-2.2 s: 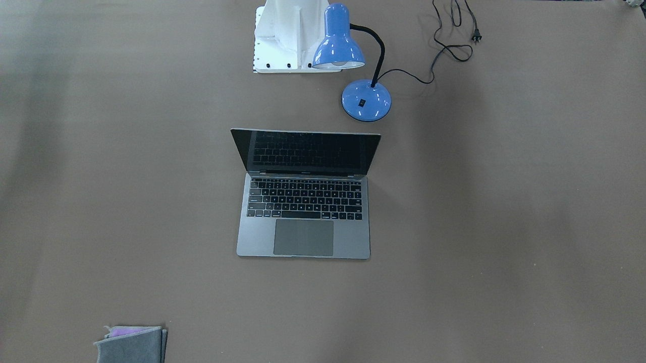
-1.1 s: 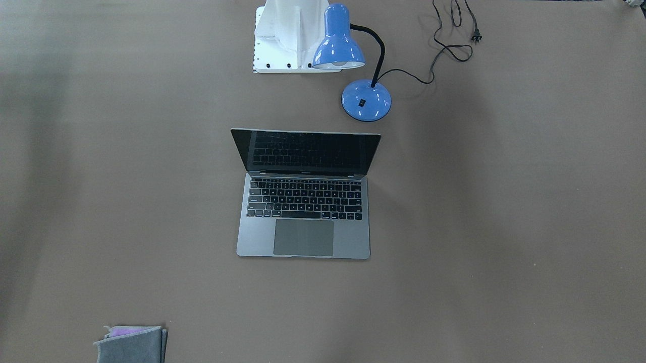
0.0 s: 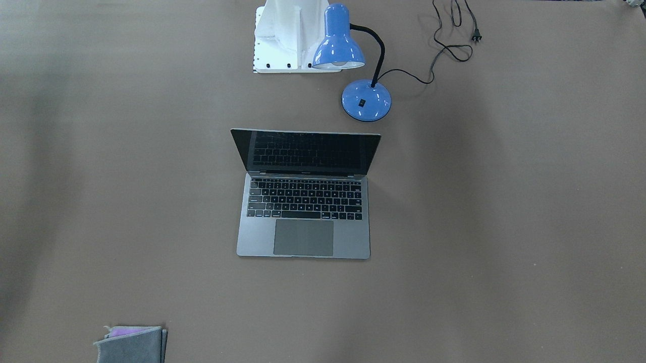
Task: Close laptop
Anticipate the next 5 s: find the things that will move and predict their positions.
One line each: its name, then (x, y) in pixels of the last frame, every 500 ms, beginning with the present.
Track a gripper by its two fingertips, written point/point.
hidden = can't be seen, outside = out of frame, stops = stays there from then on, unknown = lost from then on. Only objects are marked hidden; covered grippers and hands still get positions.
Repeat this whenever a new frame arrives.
silver laptop: (305, 194) (305, 194) (305, 194) (305, 194) (305, 194) (305, 194) (305, 194) (305, 196) (305, 201) (304, 208) (304, 215)
robot's left gripper: outside outside/(612, 127) (546, 145)/(525, 128) (464, 117)/(463, 117) (407, 109)/(407, 109) (361, 122)/(361, 122) (356, 134)/(356, 134) (355, 138)/(355, 138) (356, 145)/(356, 145) (357, 154)/(357, 154) (355, 183)/(355, 183)
robot's right gripper: outside (7, 131)/outside (84, 115)/(64, 121) (131, 99)/(131, 99) (194, 95)/(194, 95) (229, 105)/(229, 105) (242, 119)/(242, 119) (247, 130)/(247, 130) (246, 142)/(246, 142) (244, 160)/(244, 160) (242, 182)/(242, 182)

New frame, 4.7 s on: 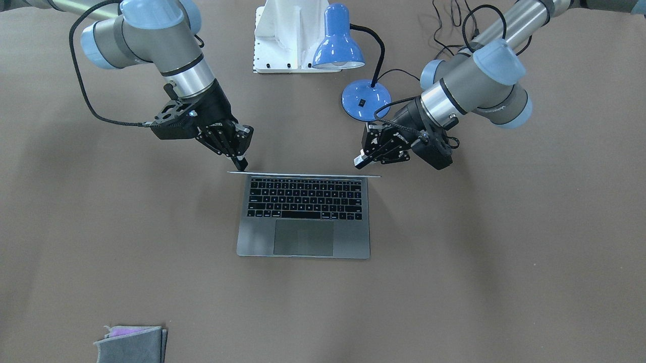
robot's left gripper: (355, 167)/(355, 167) (355, 197)/(355, 197) (363, 234)/(363, 234) (367, 251)/(367, 251) (365, 238)/(365, 238) (420, 207)/(406, 205) (553, 177)/(505, 168) outside/(608, 144) outside/(643, 136) outside/(642, 122) outside/(641, 119)
robot's right gripper: (243, 170)/(243, 170) (240, 190)/(240, 190) (237, 206)/(237, 206) (238, 221)/(238, 221) (234, 220)/(234, 220) (194, 218)/(187, 216) (112, 182)/(71, 179) outside outside outside outside

